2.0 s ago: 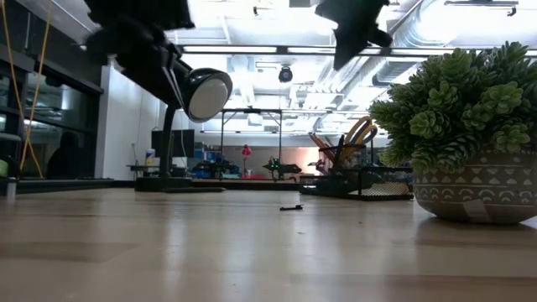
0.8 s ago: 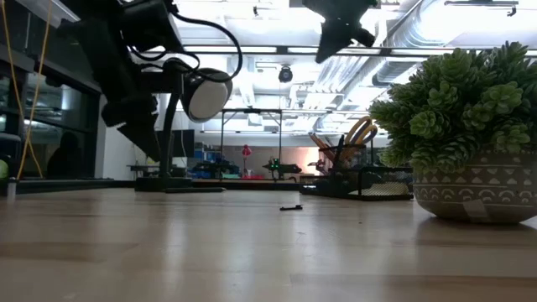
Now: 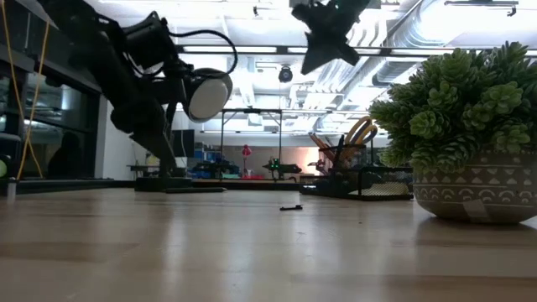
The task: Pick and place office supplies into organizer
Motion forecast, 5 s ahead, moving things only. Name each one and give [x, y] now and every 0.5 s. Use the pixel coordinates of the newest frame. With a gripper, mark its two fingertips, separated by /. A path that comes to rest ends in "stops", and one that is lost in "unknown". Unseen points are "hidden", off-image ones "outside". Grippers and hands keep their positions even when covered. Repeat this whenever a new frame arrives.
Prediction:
black pen: [195, 190] [195, 190] [195, 190] [195, 190] [195, 190] [195, 190] [195, 190] [196, 190] [197, 190] [203, 190] [230, 167]
robot's left gripper: [173, 165]/[173, 165] [177, 154]/[178, 154] [157, 162]/[165, 163] [166, 174]/[171, 179] [162, 186]/[169, 188] [158, 188]/[166, 191] [164, 189]/[173, 191] [167, 191]/[174, 193] [169, 194]/[170, 194] [175, 191]/[175, 191] [198, 172]/[198, 172]
robot's right gripper: [298, 72]/[298, 72] [314, 86]/[315, 87] [317, 93]/[318, 93] stops

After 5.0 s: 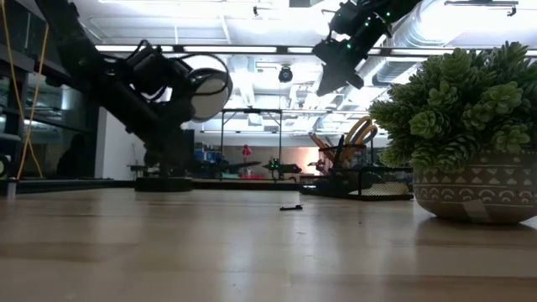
black pen: [230, 167] [268, 122] [293, 60] [298, 1] hidden hidden hidden hidden [337, 133] [337, 151] [337, 162]
robot's left gripper: [198, 172]/[198, 172] [235, 133]/[235, 133] [266, 77]/[267, 77] [280, 18]/[280, 18] outside outside outside [279, 9]/[279, 9] [278, 12]/[278, 12] stops
robot's right gripper: [314, 95]/[315, 95] [331, 105]/[332, 105] [333, 98]/[333, 98] [318, 48]/[318, 51] outside outside outside [308, 12]/[308, 13] [316, 98]/[317, 99] [330, 137]/[331, 138] [321, 125]/[326, 130]

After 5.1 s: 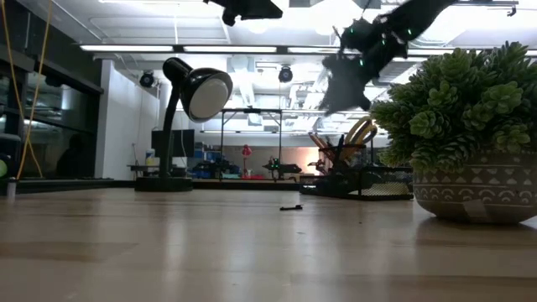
robot's left gripper: [278, 14]/[278, 14] [280, 16]/[280, 16] [287, 17]/[287, 17] [221, 9]/[221, 9] [159, 9]/[159, 9] [146, 31]/[146, 31] [145, 73]/[145, 72] [132, 91]/[132, 91] stops
robot's right gripper: [317, 114]/[323, 119] [309, 60]/[310, 66] [292, 63]/[292, 64] [327, 38]/[327, 38] [321, 33]/[321, 33] [320, 33]/[320, 33] [320, 31]/[320, 31] [327, 30]/[327, 30] [377, 17]/[377, 18] [405, 10]/[405, 10] [422, 1]/[422, 2]

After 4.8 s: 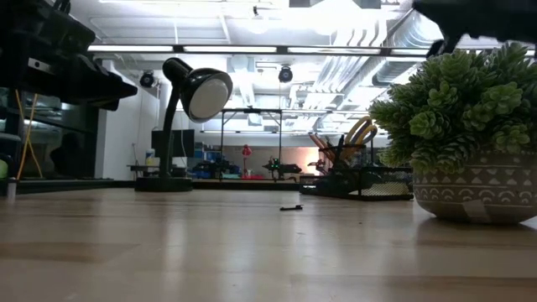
robot's right gripper: outside [426, 8]/[426, 8] outside [430, 64]/[430, 64] stops

